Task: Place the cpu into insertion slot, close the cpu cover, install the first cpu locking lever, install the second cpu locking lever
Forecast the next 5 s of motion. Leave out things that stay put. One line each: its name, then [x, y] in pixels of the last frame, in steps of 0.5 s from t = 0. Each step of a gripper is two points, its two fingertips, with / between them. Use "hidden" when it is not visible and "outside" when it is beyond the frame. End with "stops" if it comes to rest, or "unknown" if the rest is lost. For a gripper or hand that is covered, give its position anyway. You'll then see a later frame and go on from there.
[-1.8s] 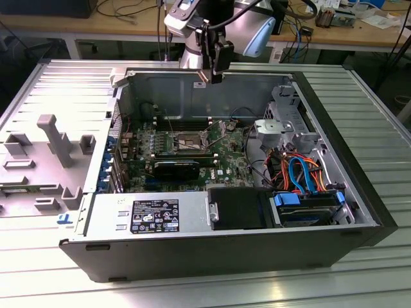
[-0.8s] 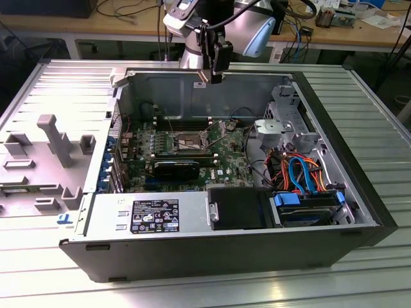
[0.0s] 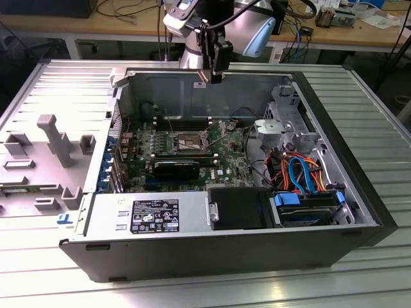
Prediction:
silver cpu chip: [211, 75] [209, 75] [208, 76] [207, 76] [205, 77] [205, 78] [205, 78] [204, 79] stops
gripper: [215, 81]/[208, 70] [213, 82]/[207, 70] [209, 82]/[204, 70] [208, 83]/[203, 71] [208, 83]/[203, 71] [207, 84]/[203, 71] [207, 85]/[202, 73] [206, 85]/[202, 73] [205, 86]/[200, 74] stops

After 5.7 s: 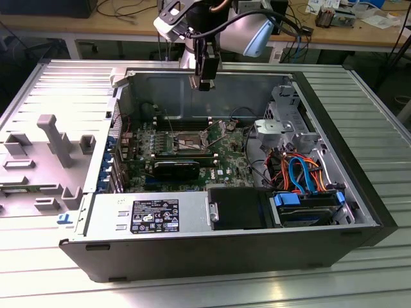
silver cpu chip: [202, 82] [202, 84] [202, 85] [201, 87] [201, 91] [201, 92] [201, 93] [201, 93] [200, 95] [198, 97] [198, 98]
gripper: [203, 89]/[200, 77] [203, 89]/[200, 77] [202, 91]/[199, 79] [202, 94]/[199, 82] [202, 97]/[199, 85] [202, 99]/[200, 87] [202, 100]/[200, 87] [202, 100]/[199, 87] [198, 104]/[196, 91] stops

